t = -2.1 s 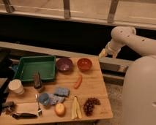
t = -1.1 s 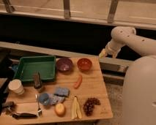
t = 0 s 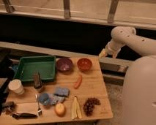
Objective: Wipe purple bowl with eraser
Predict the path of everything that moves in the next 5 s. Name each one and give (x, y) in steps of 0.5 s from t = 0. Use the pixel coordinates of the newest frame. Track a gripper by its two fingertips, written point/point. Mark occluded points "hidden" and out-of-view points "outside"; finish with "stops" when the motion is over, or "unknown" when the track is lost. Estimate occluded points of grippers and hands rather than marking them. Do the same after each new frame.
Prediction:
robot's right gripper: (100, 57)/(114, 58) (96, 56)/(109, 55) (81, 54)/(94, 51) (67, 57)/(80, 52) (67, 57)/(79, 53) (54, 60)/(66, 55) (41, 68)/(53, 61) (35, 71)/(48, 63) (32, 72)/(44, 65) (30, 74)/(43, 67) (30, 76)/(43, 70)

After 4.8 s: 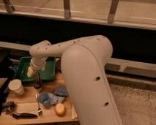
dark rectangular eraser: (37, 80) (37, 80) (37, 80) (38, 81) (39, 80) (43, 70) (46, 60) (47, 58) (51, 56) (59, 55) (67, 53)
robot's right gripper: (30, 76)/(43, 69) (29, 77)/(43, 71) (31, 79)/(44, 73) (34, 79)/(43, 75) (38, 75)/(39, 74) (37, 67)/(38, 66) (44, 54)/(45, 54) (46, 53)/(47, 53) (49, 52)/(50, 52) (61, 46)/(62, 46) (68, 47)/(69, 47)

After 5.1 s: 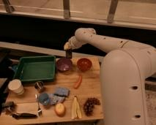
dark rectangular eraser: (69, 53) (69, 53) (70, 57) (70, 59) (67, 58) (65, 59) (65, 59) (62, 59) (63, 61) (64, 63) (65, 63)
robot's right gripper: (69, 48)/(70, 48) (70, 48)/(70, 48) (71, 52)/(72, 52) (70, 55)/(71, 55) (67, 54)/(67, 54) (64, 54)/(65, 54) (64, 54)/(65, 54) (61, 55)/(61, 55) (61, 57)/(62, 56) (62, 57)/(63, 57) (64, 59)/(64, 59)

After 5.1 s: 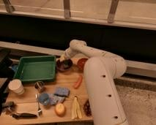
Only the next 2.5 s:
dark rectangular eraser: (66, 63) (64, 62) (63, 61) (64, 60) (63, 61) (66, 62)
robot's right gripper: (64, 59)/(65, 59) (62, 57)/(63, 56) (62, 58)/(62, 58) (65, 56)/(66, 56) (62, 56)/(63, 56) (65, 58)/(66, 58)

